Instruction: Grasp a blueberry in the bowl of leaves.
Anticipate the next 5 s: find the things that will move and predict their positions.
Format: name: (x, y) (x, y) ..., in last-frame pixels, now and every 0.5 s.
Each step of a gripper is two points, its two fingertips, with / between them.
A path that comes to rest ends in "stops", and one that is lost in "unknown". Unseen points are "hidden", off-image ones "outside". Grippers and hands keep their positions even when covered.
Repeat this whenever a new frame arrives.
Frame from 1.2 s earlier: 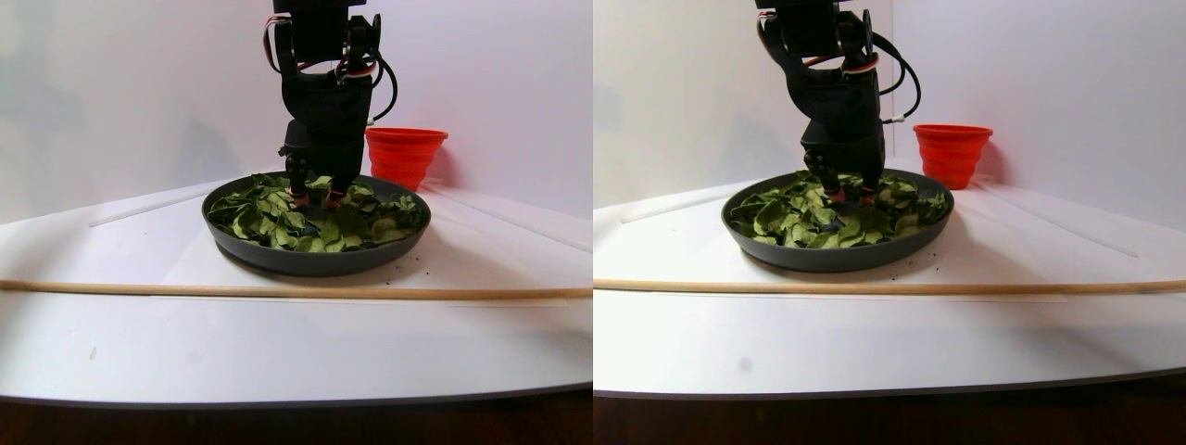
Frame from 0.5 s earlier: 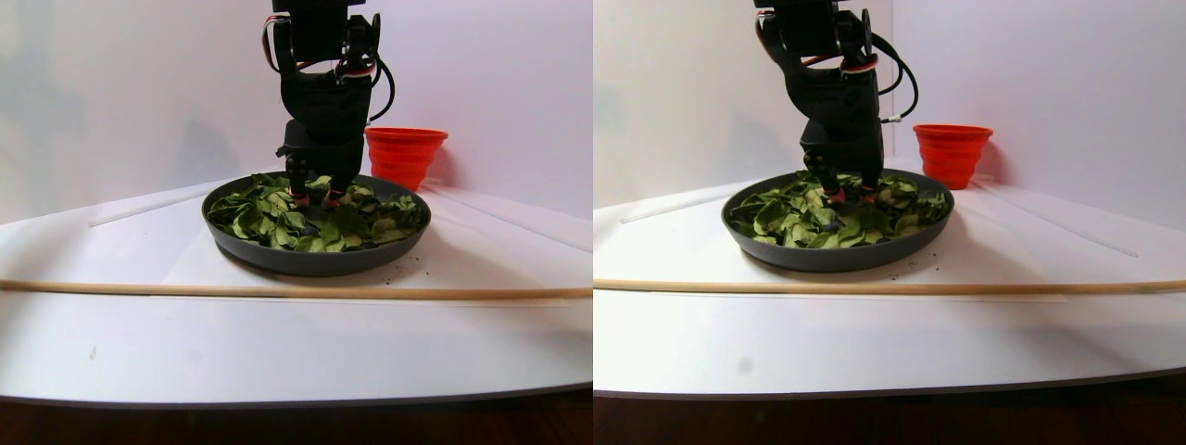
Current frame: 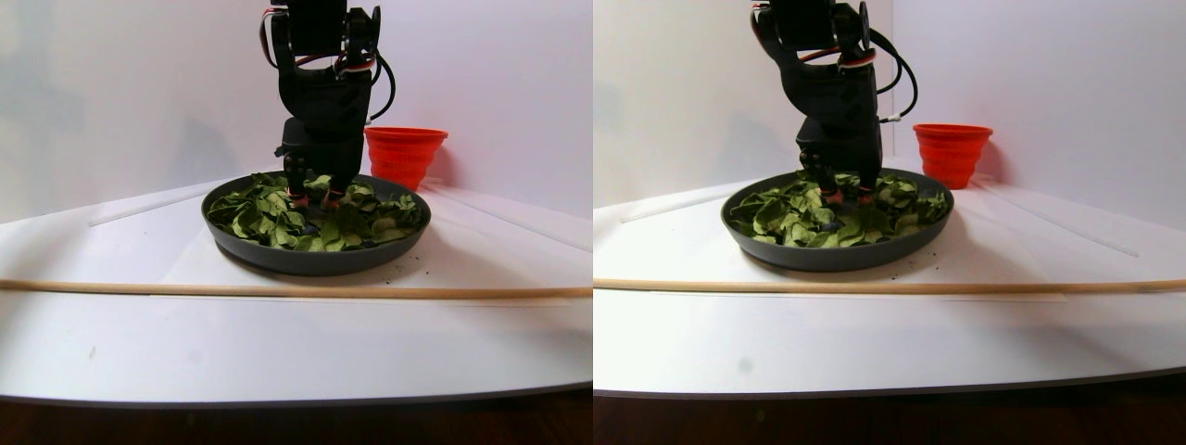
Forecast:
black gripper with red tips: (298, 208)/(332, 204) (293, 195)/(324, 193) (285, 195)/(319, 193) (281, 197)/(314, 195) (277, 200)/(310, 198) (268, 202)/(302, 200) (268, 208)/(301, 206) stops

